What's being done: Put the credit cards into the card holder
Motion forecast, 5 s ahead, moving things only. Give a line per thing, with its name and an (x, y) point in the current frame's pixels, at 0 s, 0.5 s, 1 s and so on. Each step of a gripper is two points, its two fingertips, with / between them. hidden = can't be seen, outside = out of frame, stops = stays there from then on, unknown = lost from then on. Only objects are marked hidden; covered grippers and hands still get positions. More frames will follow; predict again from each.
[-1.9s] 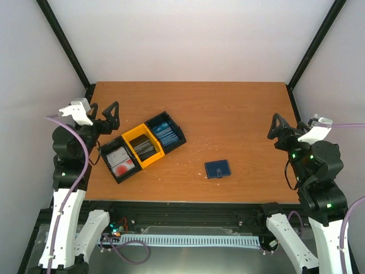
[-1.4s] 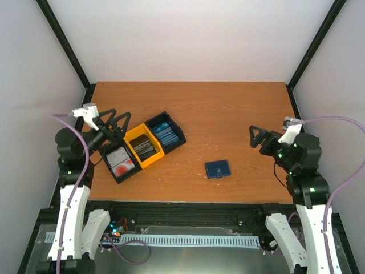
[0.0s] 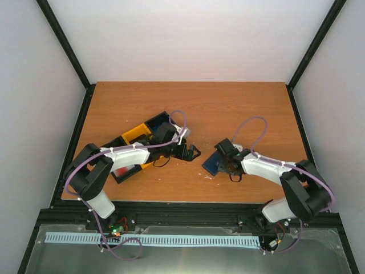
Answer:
dark blue card holder: (215, 163) (206, 159) (205, 159) (205, 159) (203, 159) (201, 159) (200, 157) (199, 156) (197, 154) stops
robot's left gripper: (186, 150)/(201, 154) (188, 153)/(200, 154) (191, 158)/(200, 157) (195, 159)/(202, 158) (197, 162)/(203, 160) (199, 162)/(200, 161) (197, 159)/(198, 159) (197, 159)/(198, 159) (195, 156)/(196, 155) stops
robot's right gripper: (226, 166)/(230, 167) (217, 154)/(228, 156) (208, 156)/(217, 158) (207, 157)/(214, 159) (205, 155)/(210, 157) (204, 156)/(211, 158) (200, 151)/(209, 153) (198, 155)/(207, 156) (211, 156)/(217, 157) (203, 147)/(217, 149) (208, 150)/(217, 152)

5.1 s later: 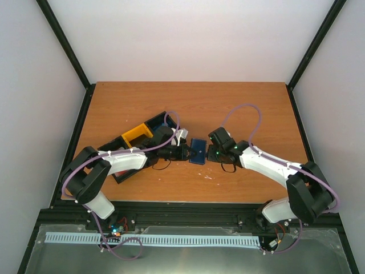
dark blue card holder: (198, 151) (198, 150) (197, 150) (201, 158) (204, 158) (209, 159) stops
robot's left gripper: (195, 154)/(196, 154) (195, 152)/(196, 152) (189, 151)/(199, 150) (188, 159)/(199, 157) (187, 158)/(196, 158) (190, 157)/(198, 156) (195, 157)/(201, 156) stops
robot's right gripper: (209, 153)/(217, 155) (208, 151)/(212, 152) (210, 152)/(210, 152) (211, 157)/(211, 157) (219, 159)/(220, 159) (229, 160)/(231, 160) (226, 156)/(232, 156) (226, 156)/(231, 156) (224, 148)/(230, 149) (204, 153)/(204, 153) (201, 157)/(201, 157)

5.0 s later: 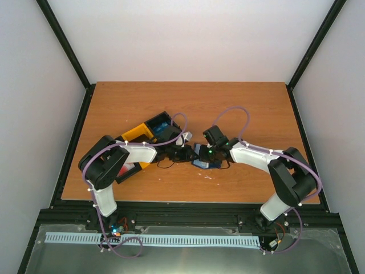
robot's left gripper: (197, 157)/(198, 157) (196, 158)/(197, 158) (196, 158)/(197, 158) (195, 159)/(196, 158) (196, 158)/(197, 158) (196, 158)/(197, 158) (189, 159)/(194, 158) (186, 160)/(188, 160) (186, 160)/(188, 159) (182, 157)/(186, 157) (179, 150)/(186, 150)
robot's right gripper: (201, 157)/(202, 157) (217, 157)/(219, 157) (199, 157)/(199, 157) (201, 159)/(202, 159) (212, 158)/(215, 158) (205, 158)/(207, 158) (204, 159)/(208, 159) (203, 159)/(208, 159) (203, 158)/(207, 159) (205, 154)/(208, 154) (202, 153)/(207, 153)

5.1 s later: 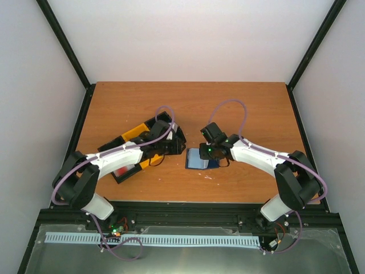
dark blue card holder: (203, 159) (203, 159) (203, 159) (203, 159) (203, 159) (203, 159) (203, 159) (208, 159) (212, 159) (209, 155) (207, 150)
black and yellow three-bin card tray: (143, 147) (143, 147) (143, 147) (143, 147) (147, 144) (152, 141) (158, 137) stops
red and white credit card: (123, 168) (123, 168) (123, 168) (123, 168) (128, 166) (135, 163) (143, 159) stops
robot's left gripper: (177, 147)/(184, 146) (153, 140)/(164, 138) (130, 152)/(139, 148) (126, 171)/(132, 168) (129, 161)/(133, 159) (142, 152)/(147, 151) (146, 150)/(151, 149) (141, 151)/(149, 149) (138, 155)/(147, 153) stops
robot's right gripper: (202, 153)/(206, 153) (197, 148)/(201, 148) (185, 152)/(189, 151) (190, 154)/(194, 153) (193, 153)/(197, 151) (188, 155)/(190, 154) (192, 157)/(195, 157) (206, 157)/(210, 156) (209, 161)/(219, 160) (208, 161)/(220, 161) (200, 150)/(210, 146)

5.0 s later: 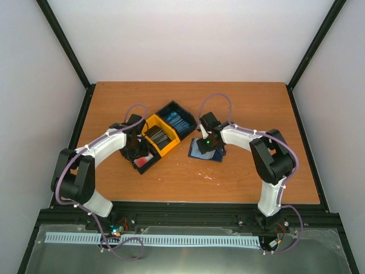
red and white credit card: (143, 159) (143, 159) (143, 159) (144, 159) (144, 159) (144, 159) (146, 159) (147, 159) (147, 159) (147, 156) (148, 149)
robot's left gripper: (138, 157)/(146, 155) (139, 155)/(148, 153) (140, 155)/(147, 154) (143, 154)/(148, 153) (139, 154)/(147, 153) (140, 155)/(147, 154) (143, 155)/(148, 155) (147, 158)/(151, 157) (147, 159)/(152, 158) (146, 154)/(146, 154) (144, 146)/(145, 146)
robot's right gripper: (200, 150)/(210, 146) (199, 150)/(209, 146) (200, 151)/(210, 148) (200, 151)/(210, 148) (200, 151)/(210, 148) (201, 151)/(211, 148) (201, 152)/(211, 148) (202, 152)/(212, 148) (202, 152)/(213, 149) (203, 145)/(214, 143) (188, 130)/(201, 129)

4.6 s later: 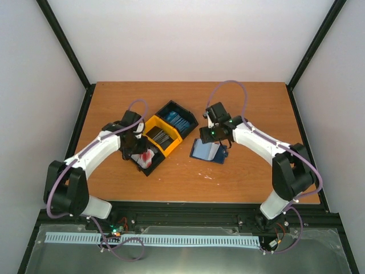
red and white credit card: (147, 155) (148, 147) (150, 118) (154, 117) (155, 116) (155, 117) (153, 119) (153, 120) (153, 120) (151, 120) (150, 121)
robot's left gripper: (144, 150)/(144, 150) (148, 143)/(148, 143) (147, 116)/(147, 116) (148, 115)/(148, 114) (142, 115)/(142, 113) (144, 117)/(144, 115) (143, 115)/(143, 114) (143, 117)/(143, 116) (143, 117)/(143, 116) (144, 118)/(144, 116) (146, 124)/(146, 122)
robot's right gripper: (201, 137)/(213, 135) (176, 128)/(189, 129) (154, 118)/(162, 122) (153, 112)/(154, 112) (158, 110)/(159, 110) (155, 113)/(155, 113) (155, 114)/(155, 114) (155, 115)/(155, 115) (154, 115)/(154, 115) (153, 116)/(153, 116) (150, 116)/(150, 116)

